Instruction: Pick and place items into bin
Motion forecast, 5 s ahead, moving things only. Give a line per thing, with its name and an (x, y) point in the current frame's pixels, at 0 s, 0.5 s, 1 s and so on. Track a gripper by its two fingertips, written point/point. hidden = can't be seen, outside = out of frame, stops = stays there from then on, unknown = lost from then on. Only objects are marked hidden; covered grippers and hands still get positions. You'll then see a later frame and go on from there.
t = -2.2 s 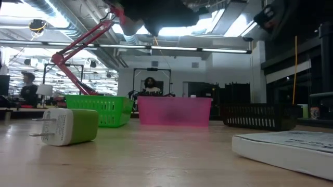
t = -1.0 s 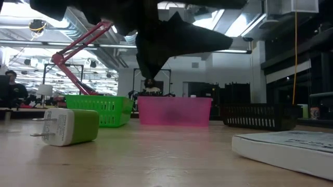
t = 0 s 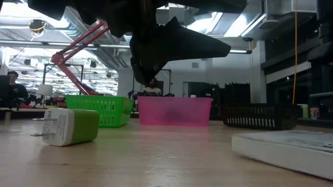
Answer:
flat white box: (297, 149) (293, 129) (293, 129) (292, 130) (292, 130) (292, 129) (292, 129) (291, 128) (268, 104) (239, 74) (210, 44)
robot's left gripper: (229, 48)/(242, 7) (228, 52)/(242, 11) (217, 87)/(232, 57) (214, 105)/(230, 78) (216, 104)/(232, 76) (238, 113)/(259, 81) (233, 123)/(254, 95) (241, 112)/(251, 98) (242, 108)/(246, 101) (212, 33)/(214, 27) (171, 32)/(172, 29)
robot's right gripper: outside outside outside outside outside outside outside outside outside outside (297, 16)/(297, 16)

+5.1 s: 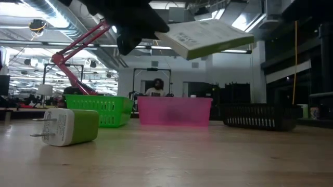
flat white box: (204, 38) (197, 30) (193, 16) (188, 10) (186, 8) (186, 7) (186, 7) (186, 2) (203, 18) (238, 45) (264, 58)
robot's left gripper: (168, 34)/(168, 31) (168, 32)/(168, 30) (166, 24)/(166, 22) (166, 20)/(166, 19) (166, 16)/(166, 14) (166, 16)/(166, 14) (166, 16)/(166, 14) (162, 12)/(160, 5) (148, 15)/(147, 13) (147, 24)/(147, 24) (147, 24)/(147, 24)
robot's right gripper: (290, 17)/(290, 17) (238, 41)/(238, 42) (225, 26)/(229, 34) (210, 8)/(212, 20) (202, 2)/(204, 14) outside/(204, 2) outside outside (217, 10)/(217, 11) (243, 35)/(243, 36) (269, 44)/(269, 44)

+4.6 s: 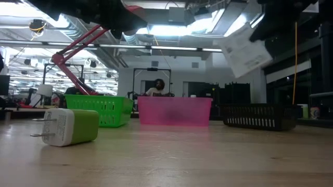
flat white box: (245, 50) (266, 61) (271, 74) (264, 84) (261, 91) (259, 95) (260, 99) (261, 103) (255, 103) (262, 111) (262, 117)
robot's right gripper: (252, 38)/(253, 39) (272, 45)/(272, 45) (272, 60)/(272, 61) (263, 70)/(263, 70) (260, 78)/(260, 79) (258, 82)/(258, 83) (255, 90)/(255, 91) (253, 92)/(253, 93) (246, 91)/(247, 94) (249, 94)/(251, 96) (238, 78)/(239, 81)

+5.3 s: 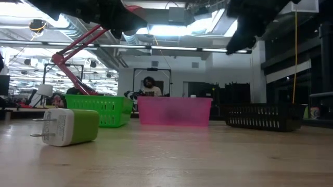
robot's left gripper: (147, 24)/(147, 24) (147, 24)/(147, 24) (141, 12)/(141, 12) (125, 4)/(125, 4) (101, 3)/(101, 3) (96, 24)/(96, 18) (81, 37)/(91, 20) (79, 80)/(97, 67) (74, 107)/(94, 102) (73, 111)/(93, 107) (70, 113)/(90, 110)
robot's right gripper: (228, 48)/(228, 53) (229, 44)/(227, 50) (240, 36)/(238, 39) (239, 36)/(239, 36) (240, 36)/(239, 37) (240, 39)/(240, 39) (243, 47)/(243, 48) (239, 60)/(239, 60) stops

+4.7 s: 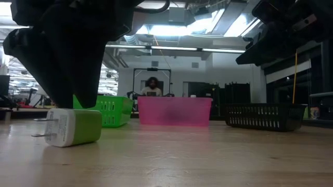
green and white USB charger: (73, 127) (73, 127) (73, 127) (74, 96) (89, 53) (110, 31) (112, 33) (108, 36) (109, 40) (113, 46) (111, 59)
robot's left gripper: (70, 111)/(90, 107) (61, 129)/(80, 131) (68, 131)/(84, 134) (72, 108)/(78, 106) (86, 55)/(83, 44) (117, 50)/(114, 38) (116, 41)/(111, 28) (108, 48)/(104, 40) (117, 43)/(112, 36) (124, 51)/(120, 45) (112, 58)/(110, 54)
robot's right gripper: (239, 59)/(238, 59) (239, 59)/(238, 59) (239, 59)/(238, 59) (239, 59)/(238, 60) (239, 59)/(238, 60) (240, 59)/(240, 59) (240, 68)/(240, 68) (229, 47)/(229, 47) stops

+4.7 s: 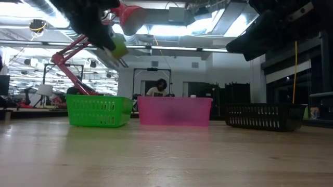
green and white USB charger: (114, 48) (109, 66) (104, 84) (102, 97) (102, 103) (102, 105) (102, 113) stops
robot's left gripper: (118, 54)/(115, 49) (107, 68)/(104, 65) (104, 87)/(100, 85) (104, 99)/(100, 99) (104, 105)/(100, 105) (106, 101)/(102, 101) (110, 62)/(109, 61) (108, 33)/(108, 33) (113, 25)/(113, 25) (115, 27)/(115, 27) (117, 29)/(117, 28)
robot's right gripper: (229, 46)/(228, 46) (229, 46)/(228, 46) (229, 46)/(228, 47) (229, 46)/(228, 46) (228, 45)/(228, 45) (228, 45)/(228, 45) (228, 45)/(228, 45) (224, 36)/(224, 36) (271, 23)/(270, 23) outside outside

